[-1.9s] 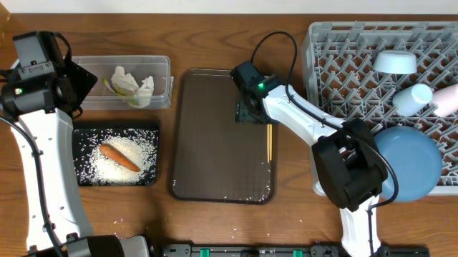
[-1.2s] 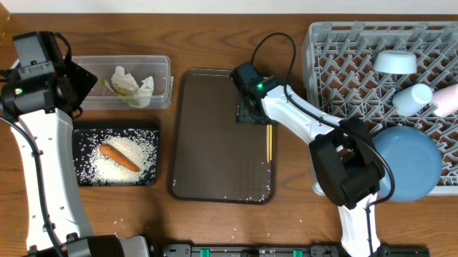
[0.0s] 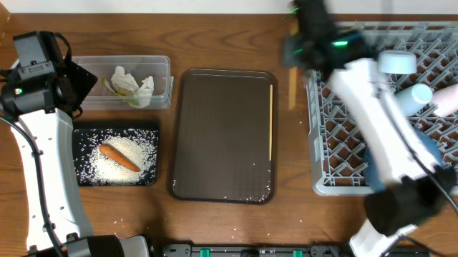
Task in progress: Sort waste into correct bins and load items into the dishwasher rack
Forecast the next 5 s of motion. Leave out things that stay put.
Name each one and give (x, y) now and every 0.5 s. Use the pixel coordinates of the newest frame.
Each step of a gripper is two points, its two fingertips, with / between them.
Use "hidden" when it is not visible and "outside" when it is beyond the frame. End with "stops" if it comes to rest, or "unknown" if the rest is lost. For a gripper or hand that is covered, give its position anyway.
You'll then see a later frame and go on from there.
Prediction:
wooden chopstick: (293, 64) (315, 71) (327, 78) (325, 87) (323, 94) stops
wooden chopstick: (270, 123) (270, 123) (270, 123) (270, 123) (270, 123) (270, 122) (268, 113) (293, 71) (328, 67) (326, 89) (323, 94)
robot's right gripper: (298, 50)/(298, 50) (343, 53)/(343, 53) (321, 62)/(345, 62) (270, 78)/(294, 78) (250, 107)/(272, 107) (250, 114)/(272, 115) (259, 116)/(259, 116) (283, 67)/(283, 67) (336, 55)/(336, 55) (319, 68)/(351, 69) (343, 84)/(375, 91)

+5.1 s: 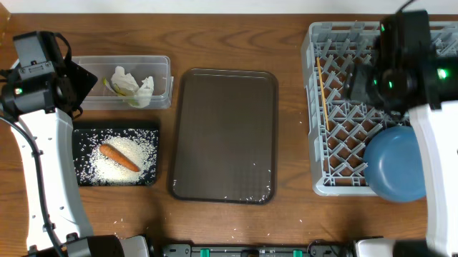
robot's left gripper: (53, 114)/(78, 81) (53, 114)/(78, 81) (53, 114)/(78, 81) (53, 114)/(78, 81) (53, 114)/(78, 81) (53, 114)/(78, 81) (53, 114)/(78, 81) (53, 114)/(78, 81) (53, 114)/(78, 81) (53, 120)/(82, 89) (77, 136)/(107, 110)
robot's right gripper: (345, 92)/(377, 99) (336, 143)/(377, 156) (342, 167)/(383, 181) (324, 147)/(363, 151) (310, 146)/(345, 137) (330, 148)/(367, 145) (336, 148)/(377, 143) stops

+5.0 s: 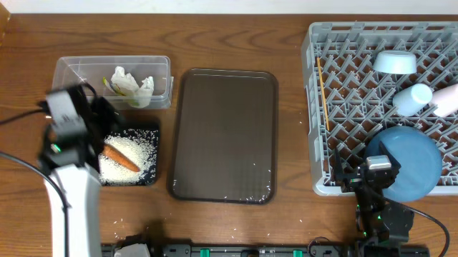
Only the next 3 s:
robot's left gripper: (77, 136)/(107, 110) (113, 153)/(146, 140) (125, 154)/(158, 146) (121, 149)/(156, 143) stops

